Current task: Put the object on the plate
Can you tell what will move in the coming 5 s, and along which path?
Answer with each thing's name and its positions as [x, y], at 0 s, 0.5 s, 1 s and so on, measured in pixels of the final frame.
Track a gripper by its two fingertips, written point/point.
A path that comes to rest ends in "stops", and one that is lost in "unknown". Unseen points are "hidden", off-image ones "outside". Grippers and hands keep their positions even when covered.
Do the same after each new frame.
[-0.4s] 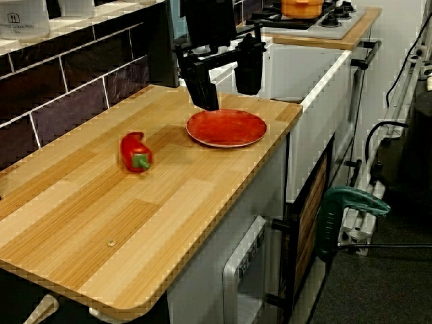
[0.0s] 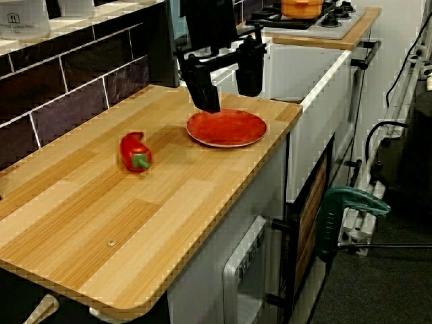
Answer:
red toy pepper: [136, 153] [136, 153] [136, 153] [136, 153] [136, 153] [138, 152] [142, 150] [147, 143] [156, 110] [195, 105] [235, 100]
black robot gripper: [214, 111]/[251, 95] [172, 110]/[215, 97] [131, 109]/[179, 99] [113, 119]/[162, 110] [110, 137]/[160, 128] [115, 150]/[160, 140] [123, 159]/[162, 148] [132, 160]/[165, 148] [140, 128]/[174, 115] [180, 121]/[212, 111] [220, 114]/[251, 106]

